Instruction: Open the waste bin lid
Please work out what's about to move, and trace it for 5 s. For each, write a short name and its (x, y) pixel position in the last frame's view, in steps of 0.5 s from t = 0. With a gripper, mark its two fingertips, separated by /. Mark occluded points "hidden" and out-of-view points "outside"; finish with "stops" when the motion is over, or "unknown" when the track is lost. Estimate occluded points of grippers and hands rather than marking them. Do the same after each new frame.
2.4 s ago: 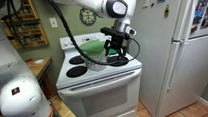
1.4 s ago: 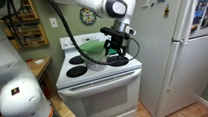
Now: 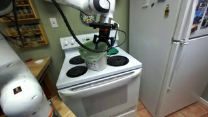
gripper: (108, 53)/(97, 50) (98, 49)/(87, 48) (98, 49)/(87, 48) (98, 49)/(87, 48) (90, 47)/(80, 48) (88, 46)/(79, 51) (88, 47)/(80, 52) (87, 46)/(80, 51) (85, 47)/(78, 53) (89, 47)/(82, 54) (90, 47)/(84, 54)

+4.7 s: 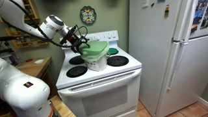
green bin lid: (94, 47) (94, 47) (94, 46) (95, 44) (96, 40) (97, 36) (98, 34) (97, 32) stops
gripper: (89, 47)/(83, 54) (90, 46)/(84, 54) (89, 43)/(83, 51) (91, 40)/(85, 48) (93, 32)/(87, 42) (94, 27)/(89, 36) (96, 24)/(91, 33) (97, 18)/(93, 29) (98, 14)/(95, 24) (96, 16)/(92, 25) (89, 18)/(84, 25)

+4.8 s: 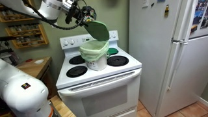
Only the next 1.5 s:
gripper: (93, 18)/(88, 26) (83, 18)/(78, 24) (82, 19)/(77, 25) (77, 21)/(71, 23)

